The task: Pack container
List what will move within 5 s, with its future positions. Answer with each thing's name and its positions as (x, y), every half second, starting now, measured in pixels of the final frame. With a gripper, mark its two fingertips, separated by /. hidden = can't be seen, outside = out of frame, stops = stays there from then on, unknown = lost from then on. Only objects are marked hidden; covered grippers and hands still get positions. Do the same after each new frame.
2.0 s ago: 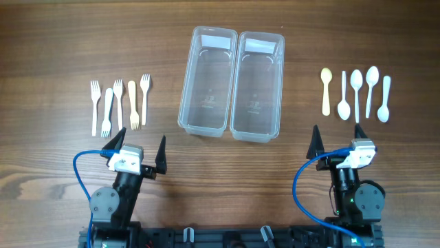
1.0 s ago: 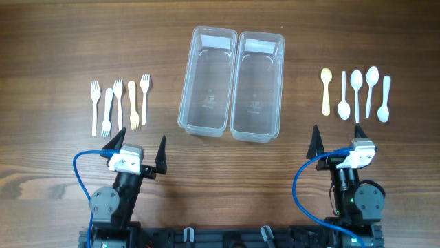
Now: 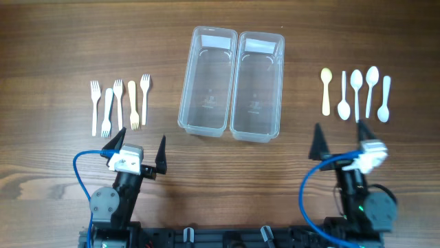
yellow plastic spoon: (326, 90) (326, 90) (326, 90) (326, 90) (326, 90) (326, 90) (327, 91) (319, 87) (289, 74) (255, 87) (250, 108)
robot's right gripper: (320, 124)/(359, 120) (338, 67)/(384, 68) (322, 67)/(346, 66) (318, 81)/(337, 81) (320, 81)/(338, 82) (319, 79)/(332, 79) (322, 82)/(328, 82) (325, 72)/(332, 73) (281, 56)/(289, 56) (252, 68)/(259, 67) (251, 68)/(264, 66)

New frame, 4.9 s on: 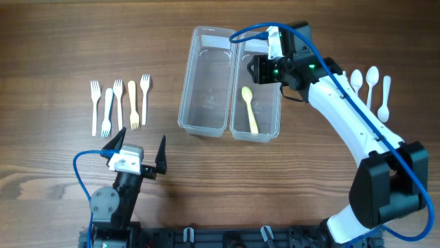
white plastic spoon: (344, 99) (344, 99) (344, 99) (344, 99) (343, 100) (338, 102) (349, 66) (272, 81) (257, 107) stops
robot's right gripper: (249, 67)/(263, 66) (325, 77)/(346, 78) (353, 92)/(374, 98) (331, 101)/(351, 105) (331, 95)/(348, 98) (339, 98)/(339, 98) (346, 62)/(346, 62) (269, 78)/(270, 78) (251, 80)/(264, 79) (334, 78)/(359, 81) (357, 79)/(383, 85)

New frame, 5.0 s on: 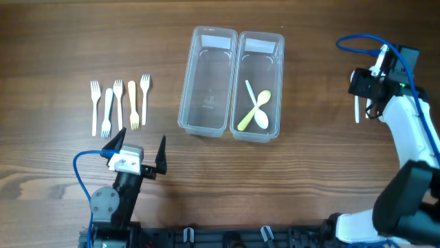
white plastic spoon: (357, 92) (357, 92) (343, 81) (310, 60) (249, 88) (247, 88) stops
white plastic spoon: (371, 87) (371, 87) (371, 87) (371, 87) (371, 87) (371, 87) (369, 86) (363, 77) (340, 66) (264, 55) (261, 87)
robot's right gripper: (357, 79)/(383, 85) (342, 88)/(360, 90) (343, 90)/(344, 90) (298, 47)/(298, 47) (248, 67)/(262, 68) (389, 45)/(414, 51) (365, 79)/(385, 84) (363, 91)/(364, 91) (355, 48)/(356, 48) (258, 68)/(258, 68) (300, 21)/(340, 13)

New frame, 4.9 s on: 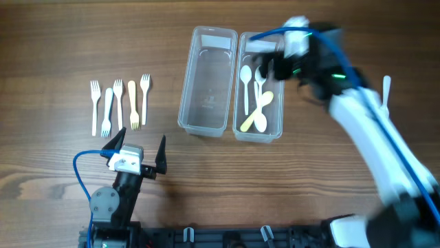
white wide-handled spoon: (385, 101) (385, 101) (385, 101) (377, 98) (307, 34) (276, 64) (258, 81) stops
robot's left gripper: (126, 128)/(163, 136) (126, 128)/(163, 136) (126, 128)/(163, 136) (126, 128)/(163, 136) (126, 128)/(163, 136) (126, 128)/(163, 136) (126, 128)/(163, 136) (126, 128)/(163, 136) (146, 124)/(181, 148) (94, 53)/(142, 58) (148, 75)/(163, 74)
robot's right gripper: (261, 49)/(292, 44) (387, 56)/(419, 65) (373, 95)/(396, 105) (375, 97)/(377, 98) (302, 40)/(304, 40) (243, 69)/(264, 68) (417, 14)/outside (391, 48)/(436, 60) stops

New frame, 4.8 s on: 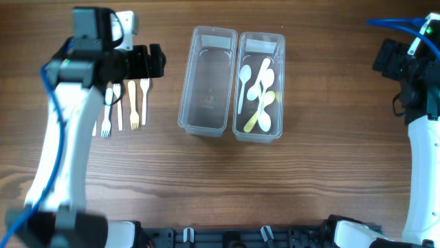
white plastic fork: (144, 96) (144, 96) (144, 96) (144, 96) (144, 96) (145, 96) (146, 95) (157, 94) (182, 90) (207, 86) (212, 85)
robot's left gripper: (131, 62)/(164, 60) (147, 73)/(158, 73) (135, 69)/(156, 68) (139, 80)/(152, 79) (134, 93)/(148, 91) (137, 95)/(151, 93) (143, 96)/(155, 95) (146, 86)/(147, 86) (204, 56)/(204, 56) (184, 57)/(217, 58) (121, 92)/(145, 87)

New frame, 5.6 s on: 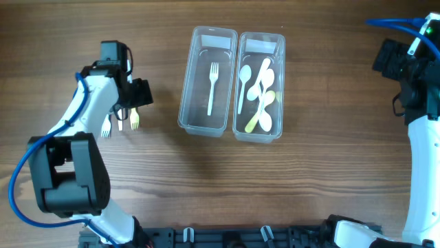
white plastic fork: (212, 85) (212, 85) (212, 85) (212, 85) (206, 85) (197, 84) stops
yellow plastic fork: (133, 106) (135, 106) (137, 99) (164, 81) (211, 78) (223, 96) stops
white plastic fork: (119, 101) (119, 101) (119, 101) (119, 101) (119, 101) (119, 101) (119, 101) (119, 101) (120, 101) (124, 100) (132, 98)
robot's left gripper: (123, 105)/(147, 98) (130, 111)/(153, 106) (141, 108)/(142, 108) (151, 45)/(152, 45) (212, 85)/(214, 85) (130, 33)/(173, 32) (89, 75)/(126, 64) (105, 84)/(137, 73) (114, 97)/(141, 90) (123, 101)/(140, 97) (140, 100)/(140, 100)

